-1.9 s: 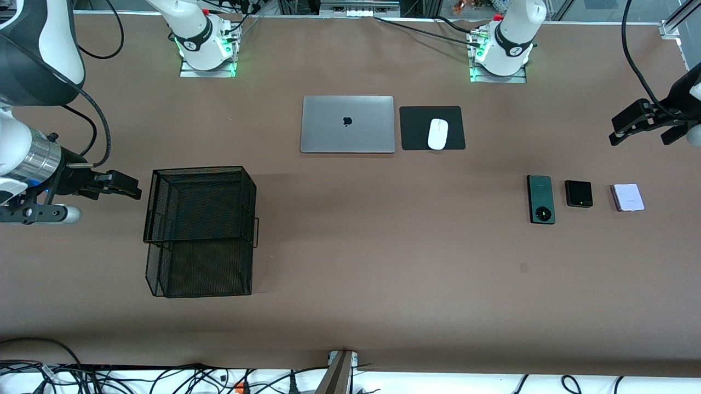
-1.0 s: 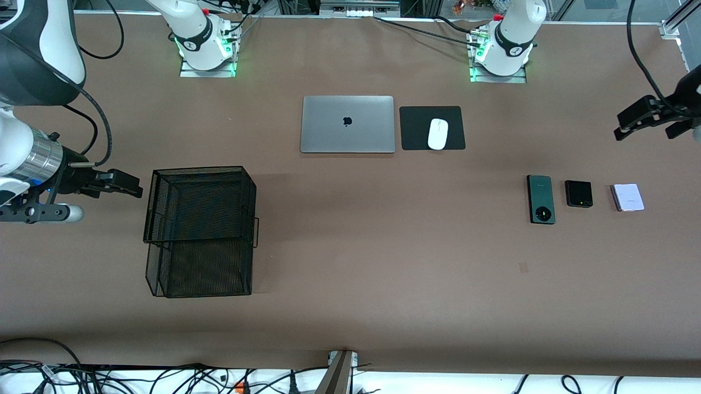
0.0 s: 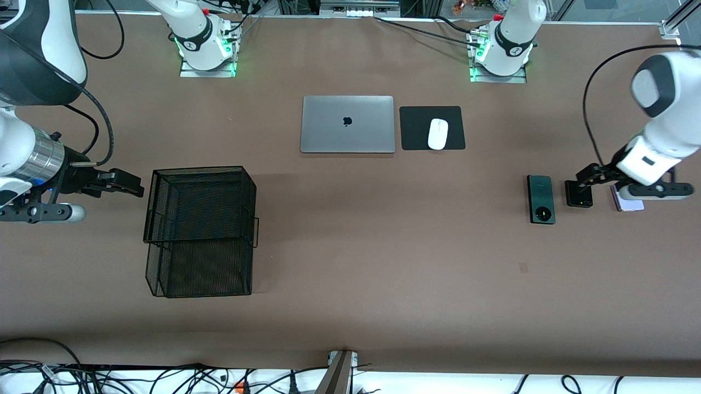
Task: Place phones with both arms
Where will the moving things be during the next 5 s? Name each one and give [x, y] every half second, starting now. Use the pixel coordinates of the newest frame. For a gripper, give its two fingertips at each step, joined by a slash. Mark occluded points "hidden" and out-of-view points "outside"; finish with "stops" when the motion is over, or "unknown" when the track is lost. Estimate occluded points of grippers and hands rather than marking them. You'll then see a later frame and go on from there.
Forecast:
dark green smartphone: [541, 199] [541, 199] [541, 199] [541, 199] [541, 199] [540, 200] [539, 201] [534, 213] [490, 222] [421, 211] [368, 203]
robot's left gripper: [578, 188]/[613, 188] [550, 190]/[581, 190] [534, 196]/[563, 197] [528, 200]/[556, 201] [524, 199]/[552, 201] [525, 200]/[550, 202] [526, 201]/[550, 203] [526, 213]/[550, 216] [479, 224]/[502, 225] [409, 212]/[432, 209] [352, 203]/[375, 200]

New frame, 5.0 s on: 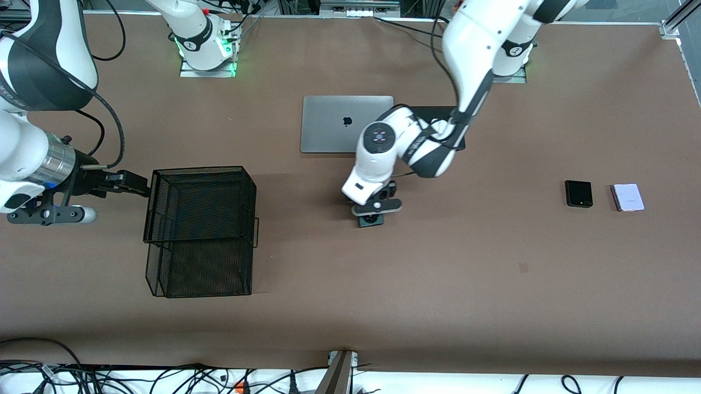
dark green smartphone: [369, 202] [350, 205] stops
robot's left gripper: [354, 202]/[377, 199] [337, 206]/[359, 204] [331, 205]/[359, 203] [362, 220]/[393, 216] [436, 219]/[470, 217] [519, 208]/[555, 212] [563, 202]/[599, 206] [581, 192]/[615, 197] [580, 189]/[612, 194] [573, 192]/[603, 195] [571, 191]/[601, 194]
robot's right gripper: [108, 194]/[146, 194] [108, 194]/[147, 194] [108, 194]/[147, 194] [123, 193]/[162, 191] [240, 195]/[276, 194] [306, 208]/[337, 206] [327, 209]/[355, 207] [331, 207]/[359, 204] stops

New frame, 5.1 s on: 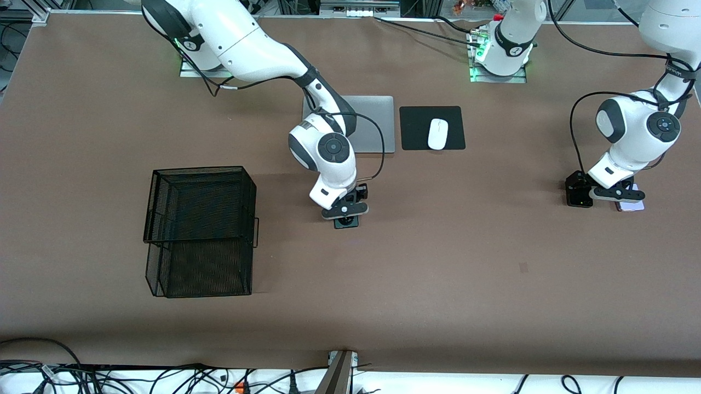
dark green smartphone: [345, 202] [331, 214] [273, 209] [214, 204] [178, 200] [177, 198] [175, 197] [180, 199] stops
black folded flip phone: [578, 194] [578, 194] [578, 194] [578, 194] [567, 199] [537, 212] [508, 225] [433, 219] [376, 212] [350, 207] [348, 208]
robot's left gripper: [571, 191]/[601, 194] [563, 192]/[592, 194] [565, 191]/[594, 193] [563, 193]/[590, 195] [565, 194]/[589, 195] [562, 208]/[586, 209] [494, 224]/[519, 224] [412, 219]/[436, 216] [359, 210]/[383, 208] [335, 206]/[358, 205] [334, 211]/[362, 209]
robot's right gripper: [333, 205]/[356, 202] [318, 215]/[343, 213] [244, 231]/[272, 226] [174, 214]/[204, 208] [163, 199]/[190, 195] [163, 198]/[189, 195] [163, 198]/[190, 196] [158, 201]/[190, 199] [154, 207]/[188, 204] stops

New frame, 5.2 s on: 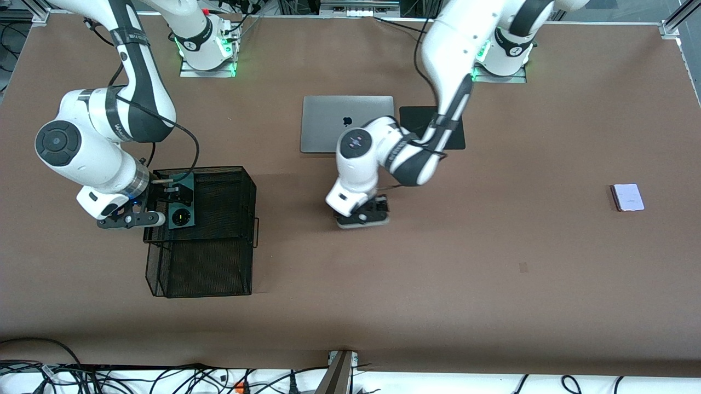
black folded flip phone: [347, 208] [347, 208] [347, 208] [347, 208] [347, 208] [347, 208] [347, 208] [347, 210] [323, 219] [292, 231] [252, 221]
lilac folded flip phone: [628, 197] [628, 197] [628, 197] hidden [628, 197] [628, 197] [628, 197] [628, 197] [628, 197] [630, 198] [622, 213]
robot's left gripper: [347, 219]/[376, 215] [420, 222]/[453, 218] [529, 217]/[565, 216] [602, 212]/[639, 214] [637, 200]/[673, 199] [630, 193]/[662, 191] [617, 195]/[646, 194] [617, 194]/[646, 193] [617, 194]/[645, 193] [615, 196]/[640, 195] [614, 205]/[639, 204]
robot's right gripper: [154, 206]/[188, 204] [188, 199]/[223, 196] [296, 192]/[329, 191] [328, 211]/[357, 209] [335, 213]/[364, 210] [336, 212]/[364, 208] [335, 213]/[362, 209] [334, 214]/[361, 209] [335, 220]/[359, 217] [287, 236]/[315, 233] [215, 229]/[245, 227]

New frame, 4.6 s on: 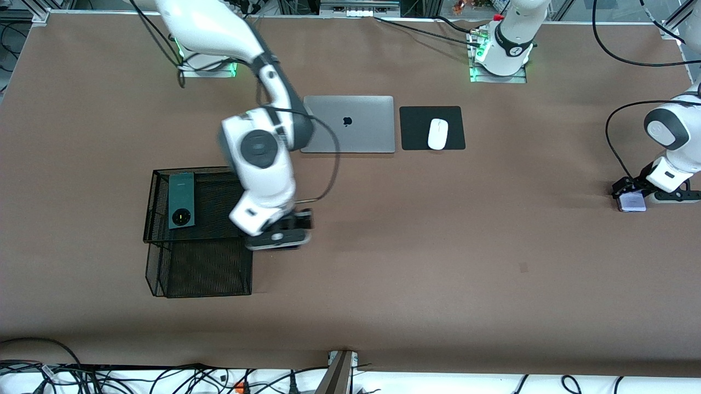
black folded flip phone: [285, 233] [242, 217] [216, 207] stops
lilac folded flip phone: [630, 198] [620, 217] [576, 227] [484, 224] [405, 220] [374, 214] [365, 211] stops
robot's left gripper: [616, 196]/[640, 196] [612, 210]/[637, 210] [571, 234]/[596, 232] [467, 231]/[491, 229] [389, 216]/[413, 214] [355, 209]/[379, 206] [351, 213]/[379, 209] [400, 230]/[432, 224] [495, 224]/[535, 219] [582, 185]/[628, 184] [608, 141]/[657, 143]
robot's right gripper: [266, 237]/[296, 234] [207, 223]/[237, 221] [202, 205]/[230, 203] [204, 204]/[231, 203] [197, 207]/[228, 207] [192, 214]/[226, 213] [192, 220]/[227, 219] [229, 214]/[264, 211] [325, 207]/[356, 202] [357, 212]/[385, 205] [354, 217]/[381, 208]

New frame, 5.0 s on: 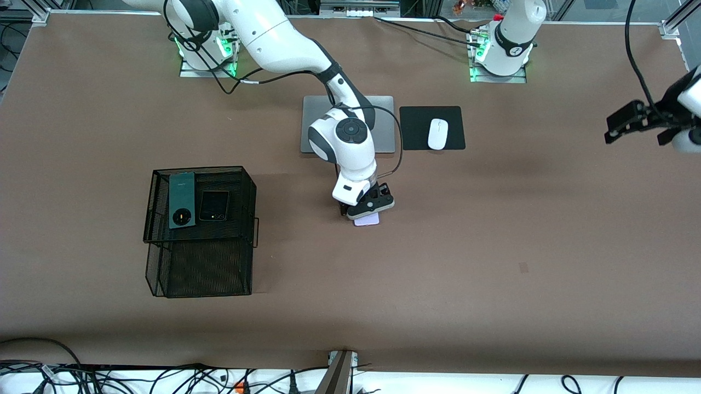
lilac folded flip phone: [365, 211] [365, 211] [364, 213] [358, 219] [320, 233] [248, 250] [201, 260] stops
robot's left gripper: [608, 138]/[657, 140] [610, 125]/[659, 127] [608, 125]/[656, 127] [606, 123]/[654, 125] [605, 122]/[654, 124] [602, 122]/[651, 124] stops
robot's right gripper: [354, 218]/[381, 209] [353, 221]/[380, 212] [353, 223]/[379, 213] [353, 224]/[377, 216] [308, 241]/[337, 236] [224, 264]/[255, 256] [180, 272]/[210, 266] [194, 268]/[221, 264] [188, 267]/[218, 264] [158, 247]/[192, 244] [103, 200]/[143, 200]

